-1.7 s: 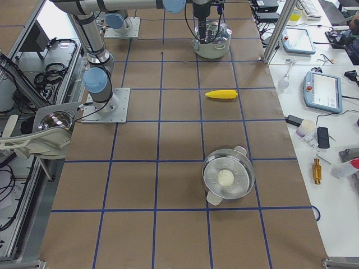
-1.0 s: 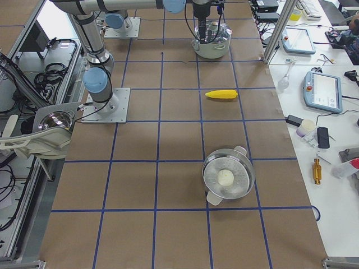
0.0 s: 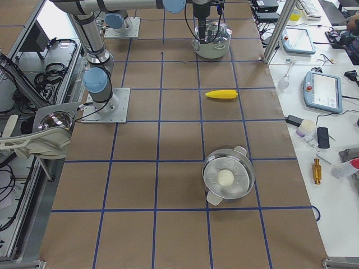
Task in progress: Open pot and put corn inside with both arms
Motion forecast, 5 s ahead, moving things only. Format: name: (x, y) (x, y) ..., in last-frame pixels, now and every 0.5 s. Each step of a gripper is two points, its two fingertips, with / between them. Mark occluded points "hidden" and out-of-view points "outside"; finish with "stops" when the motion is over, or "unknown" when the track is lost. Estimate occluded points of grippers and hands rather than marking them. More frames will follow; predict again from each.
robot's left gripper: outside outside outside outside outside/(208, 3) (211, 12)/(213, 20) (213, 18)/(215, 26) (212, 20)/(215, 28) (212, 22)/(214, 29) stops

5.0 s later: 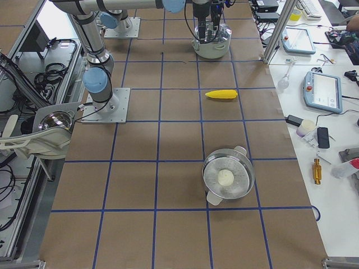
yellow corn cob: (222, 94) (222, 94) (222, 94) (222, 94) (222, 94) (222, 94) (222, 94) (222, 89) (225, 72) (227, 55) (228, 40)
glass pot lid: (213, 30) (215, 24) (217, 18) (215, 12) (209, 5) (205, 5) (201, 10) (198, 14) (197, 16) (196, 18) (195, 19)
robot's left gripper: (213, 23)/(215, 29) (214, 25)/(215, 29) (216, 17)/(217, 21) outside/(218, 2) outside (205, 3)/(206, 6) (202, 8)/(203, 11) (200, 10)/(200, 13) (198, 11)/(199, 14) stops
robot's right gripper: (202, 32)/(202, 43) (202, 33)/(202, 44) (202, 33)/(202, 44) (207, 40)/(207, 51) (216, 62)/(217, 73) (221, 80)/(222, 91) (222, 88)/(223, 98) (222, 92)/(223, 98) (225, 90)/(226, 94) (229, 67)/(230, 70) (229, 39)/(230, 43)

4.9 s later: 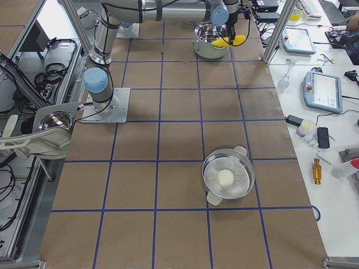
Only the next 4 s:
yellow corn cob: (229, 41) (221, 34) (213, 27) (212, 31) (212, 34) (212, 36) stops
robot's left gripper: (196, 11)/(197, 14) (196, 10)/(197, 14) (196, 1)/(198, 7) outside outside outside outside outside outside
robot's right gripper: (230, 43)/(231, 46) (221, 29)/(222, 32) (212, 28)/(213, 31) (211, 32)/(212, 35) (211, 25)/(213, 32) (207, 16)/(210, 25) (199, 26)/(199, 35) (200, 32)/(200, 42) (205, 29)/(204, 40)

